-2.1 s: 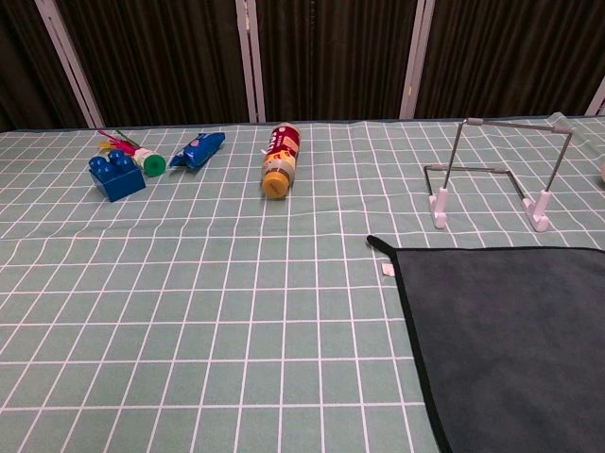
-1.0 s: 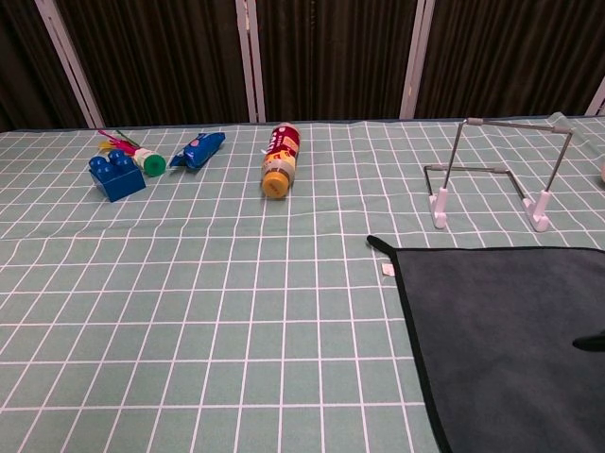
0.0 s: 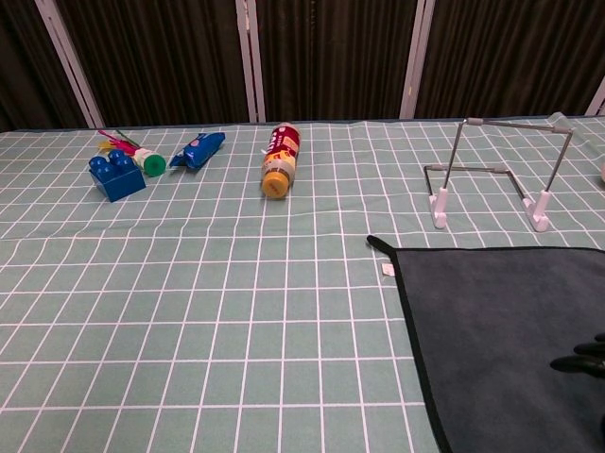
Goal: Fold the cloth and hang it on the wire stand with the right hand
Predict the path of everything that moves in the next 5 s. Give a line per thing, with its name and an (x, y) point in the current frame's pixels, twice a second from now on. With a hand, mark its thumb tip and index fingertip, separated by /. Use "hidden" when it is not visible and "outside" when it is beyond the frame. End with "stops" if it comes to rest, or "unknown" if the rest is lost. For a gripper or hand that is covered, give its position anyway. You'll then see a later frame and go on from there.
blue and grey cloth: (526, 347) (526, 347) (526, 347) (526, 347) (526, 348) (527, 348) (523, 335) (516, 315) (512, 299) (510, 291) (510, 290)
right robot hand: (603, 451)/(603, 446) (603, 451)/(603, 451) (603, 451)/(603, 451) (603, 451)/(603, 451) (603, 451)/(603, 451) (603, 443)/(603, 435) (578, 367)/(570, 354) (532, 294)/(522, 283) (513, 258)/(506, 249) (512, 245)/(506, 236) (514, 250)/(501, 227)

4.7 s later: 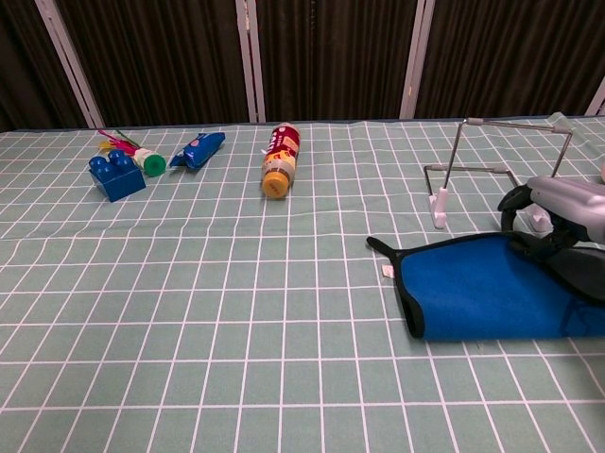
right robot hand: (510, 243)/(506, 234) (517, 254)/(498, 222) (529, 266)/(495, 210) (596, 285)/(552, 256) (603, 303)/(575, 284) (603, 295)/(591, 284) (603, 268)/(603, 257) (603, 261)/(603, 239) (603, 241)/(565, 190) (503, 275)/(434, 229) (475, 291)/(411, 258)

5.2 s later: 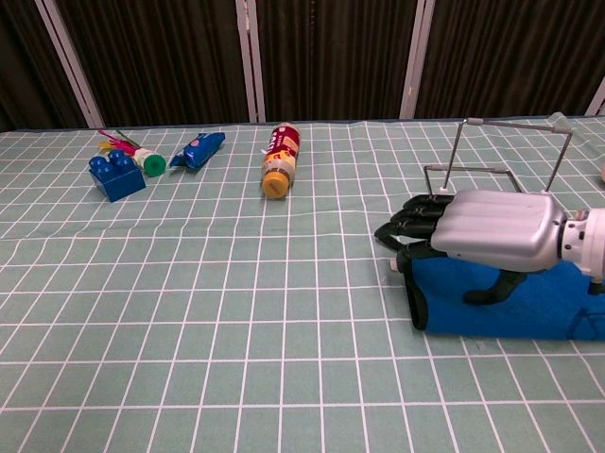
blue and grey cloth: (522, 290) (522, 292) (524, 293) (525, 294) (522, 291) (497, 254) (504, 183) (513, 110) (543, 98) (548, 119) (528, 119)
right robot hand: (464, 297)/(402, 269) (457, 305)/(404, 285) (457, 306)/(419, 293) (452, 304)/(430, 301) (448, 293)/(430, 285) (455, 188)/(442, 169) (494, 100)/(496, 77) (542, 30)/(549, 17) (588, 13)/(590, 0) (587, 42)/(588, 20) (557, 49)/(562, 25)

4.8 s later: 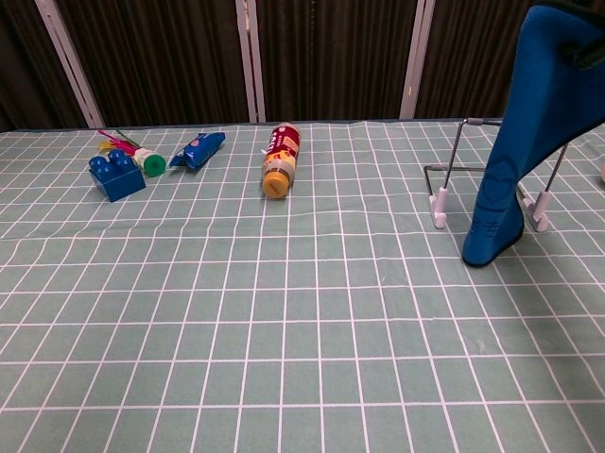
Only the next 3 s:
blue and grey cloth: (533, 125) (520, 109) (513, 115) (511, 117) (510, 129) (509, 168) (508, 170)
right robot hand: (565, 55)/(569, 31) (544, 40)/(551, 17) (527, 47)/(536, 23) (521, 43)/(529, 21) (513, 63)/(523, 38) (497, 105)/(506, 21) (504, 63)/(525, 0)

